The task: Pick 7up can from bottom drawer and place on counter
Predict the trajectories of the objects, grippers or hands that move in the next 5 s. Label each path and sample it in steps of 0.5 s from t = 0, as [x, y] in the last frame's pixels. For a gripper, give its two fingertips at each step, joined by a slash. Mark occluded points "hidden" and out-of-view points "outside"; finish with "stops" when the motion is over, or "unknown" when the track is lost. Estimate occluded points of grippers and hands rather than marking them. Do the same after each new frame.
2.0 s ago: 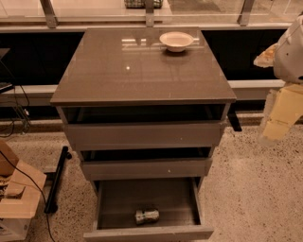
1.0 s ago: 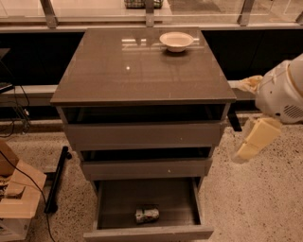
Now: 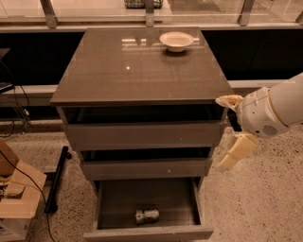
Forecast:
robot gripper: [217, 101]/[220, 168] [196, 121]/[196, 185] [177, 148]/[176, 208] [164, 162]/[164, 216] [160, 173]/[159, 224] [161, 175]/[157, 224] [165, 176]/[156, 220] [169, 179]/[159, 218] [173, 182]/[162, 216] [172, 182]/[160, 216] [169, 183]/[157, 214]

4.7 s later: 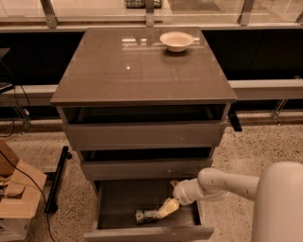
silver and green 7up can: [147, 216] [147, 216] [147, 216] [147, 216] [147, 216] [147, 215] [148, 211] [146, 213] [147, 210] [150, 205] [157, 201]
robot gripper: [171, 182]/[159, 216] [169, 183]/[156, 214] [164, 187]/[153, 214] [159, 191]/[149, 216] [154, 196]/[146, 219] [150, 200]/[144, 221] [144, 203]/[143, 217] [145, 207]/[143, 220] [147, 203]/[144, 217] [152, 198]/[147, 213] [158, 192]/[154, 212]

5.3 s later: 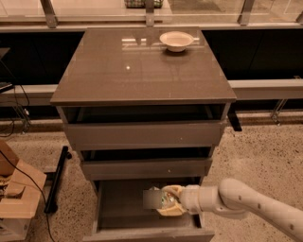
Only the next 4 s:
silver and green 7up can: [162, 199] [162, 183] [163, 167] [164, 153] [166, 146] [166, 119] [162, 93] [152, 77] [143, 61]
robot gripper: [162, 189]/[159, 211] [163, 171]/[160, 196] [164, 153]/[161, 181] [165, 138]/[162, 169] [166, 130]/[163, 162] [164, 104]/[164, 134] [159, 78]/[162, 107] [150, 62]/[155, 90] [141, 45]/[149, 72]

